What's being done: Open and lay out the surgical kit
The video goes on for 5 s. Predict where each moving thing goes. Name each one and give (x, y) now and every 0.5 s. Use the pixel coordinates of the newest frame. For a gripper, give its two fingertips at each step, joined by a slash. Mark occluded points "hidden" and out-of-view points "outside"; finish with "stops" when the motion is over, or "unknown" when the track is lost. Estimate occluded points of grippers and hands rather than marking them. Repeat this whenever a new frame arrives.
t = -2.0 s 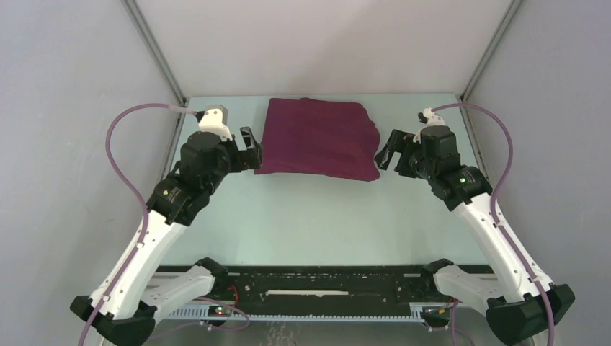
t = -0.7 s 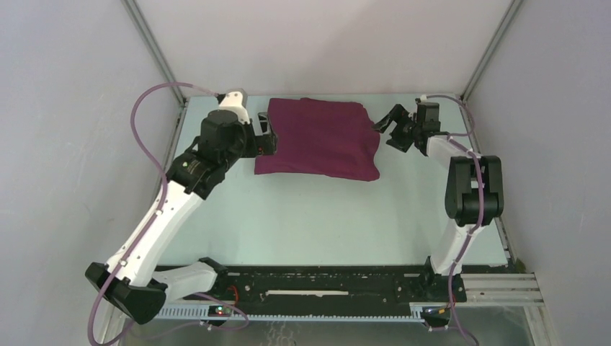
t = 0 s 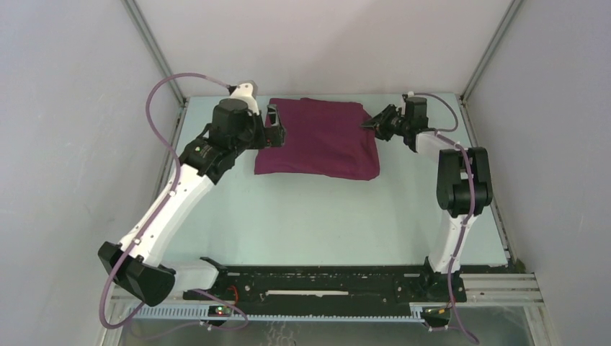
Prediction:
maroon wrap cloth: (317, 139) (315, 137) (313, 137) (313, 138) (312, 138) (306, 136) (295, 134) (284, 132) (274, 135) stops
left gripper: (272, 105)/(255, 112) (287, 102)/(272, 107) (306, 109)/(292, 105) (303, 122)/(293, 112) (290, 127)/(287, 124) (244, 113)/(241, 111) (219, 102)/(216, 100) (206, 94)/(203, 92) (184, 95)/(181, 94) stops
right gripper: (363, 124)/(366, 127) (340, 114)/(341, 117) (313, 114)/(315, 117) (305, 110)/(313, 118) (294, 103)/(310, 119) (311, 105)/(329, 116) (288, 118)/(289, 138) (274, 119)/(277, 146) (271, 124)/(275, 149) (260, 140)/(268, 164) (277, 149)/(282, 156)

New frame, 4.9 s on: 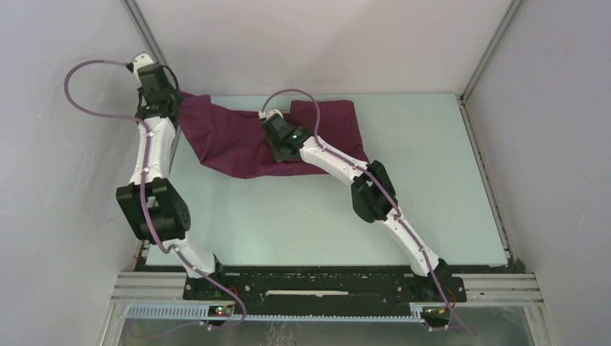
maroon wrap cloth: (271, 138) (271, 138) (280, 135) (299, 140) (310, 141) stops
right gripper: (273, 153)/(278, 161) (296, 132)/(300, 136) (365, 103)/(368, 106) (424, 105)/(427, 108) (440, 115)/(444, 118) (424, 100)/(440, 110) (422, 114)/(444, 125) (424, 114)/(446, 127) (425, 125)/(448, 135) (434, 126)/(456, 137) (431, 121)/(454, 133)

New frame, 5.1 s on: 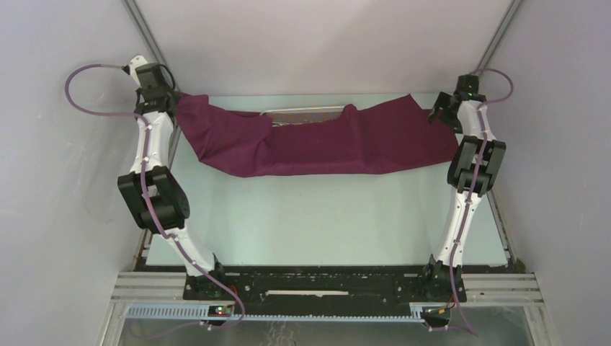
left gripper: (180, 98)/(177, 96) (180, 98)/(177, 96) (180, 98)/(177, 96) (180, 98)/(177, 96) (184, 98)/(181, 96) (192, 99)/(189, 97) (198, 97)/(195, 95) (190, 102)/(188, 100) (187, 100)/(172, 114) (219, 102)/(201, 115) (255, 105)/(232, 117)
right gripper: (429, 119)/(453, 131) (421, 124)/(445, 134) (421, 128)/(436, 134) (422, 130)/(428, 134) (432, 129)/(436, 132) (449, 126)/(453, 129) (462, 129)/(465, 132) (459, 128)/(464, 132) (430, 109)/(451, 123) (398, 103)/(421, 113) (369, 100)/(392, 106)

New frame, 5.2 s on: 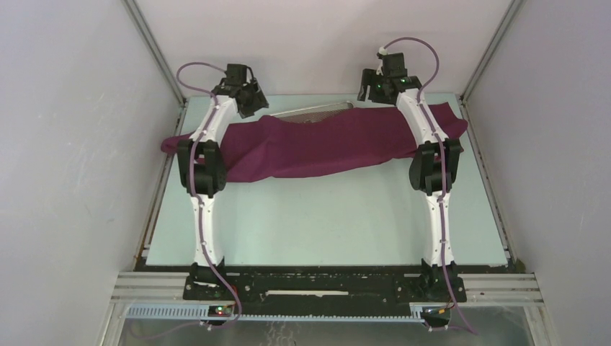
maroon wrap cloth: (320, 143) (320, 143) (320, 143) (319, 143) (319, 141) (319, 141) (319, 141) (319, 141) (319, 139) (319, 146) (318, 156)
left gripper: (267, 106)/(243, 118) (268, 113)/(250, 121) (266, 115)/(256, 120) (264, 113)/(260, 116) (263, 108)/(259, 110) (263, 105)/(259, 107) (264, 104)/(260, 106) (264, 105)/(260, 107) (262, 106)/(258, 108) (262, 137)/(258, 140) (260, 183)/(257, 186)
right gripper: (359, 99)/(382, 103) (355, 103)/(379, 107) (352, 106)/(373, 111) (352, 108)/(367, 112) (356, 109)/(362, 112) (356, 109)/(361, 112) (355, 107)/(361, 111) (357, 106)/(361, 109) (361, 103)/(364, 106) (370, 128)/(374, 131) (374, 177)/(377, 180)

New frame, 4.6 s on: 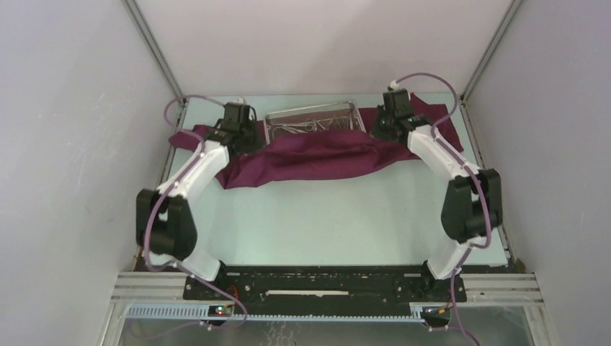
maroon wrap cloth: (319, 148) (318, 159) (318, 169) (319, 177) stops
left gripper: (262, 146)/(258, 149) (260, 196)/(256, 199) (255, 226)/(252, 229) (248, 231)/(235, 220) (225, 178)/(208, 159) (218, 144)/(199, 149) (230, 145)/(209, 157) (241, 152)/(219, 162) (244, 154)/(221, 165) stops
right gripper: (373, 135)/(377, 138) (374, 192)/(377, 195) (379, 225)/(382, 228) (383, 238)/(390, 242) (369, 226)/(386, 231) (363, 210)/(382, 213) (363, 201)/(382, 204) (363, 198)/(382, 201) stops

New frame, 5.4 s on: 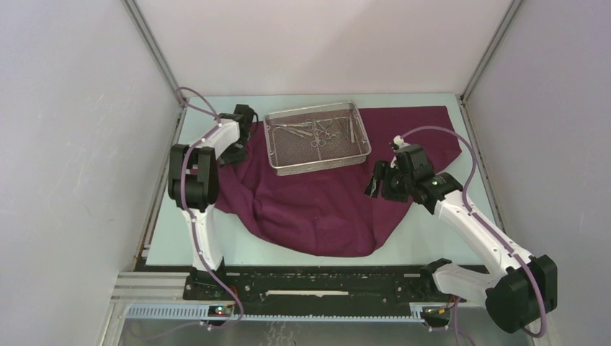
maroon wrap cloth: (320, 180) (320, 180) (320, 180) (319, 180) (315, 183) (311, 185) (311, 185) (318, 185) (324, 187) stops
left gripper: (246, 156)/(223, 164) (241, 158)/(230, 165) (221, 166)/(214, 170) (202, 183)/(197, 185) (188, 211)/(184, 213) (183, 225)/(179, 227) (182, 226)/(178, 228) (181, 226)/(178, 227) (181, 212)/(153, 227) (184, 189)/(131, 220) (201, 147)/(177, 168)
right gripper: (368, 195)/(387, 199) (369, 194)/(389, 199) (372, 186)/(392, 192) (371, 176)/(390, 182) (363, 168)/(383, 171) (366, 169)/(377, 170) (405, 161)/(409, 164) (449, 189)/(453, 192) (454, 190)/(468, 210) (441, 176)/(467, 212) (393, 155)/(428, 174)

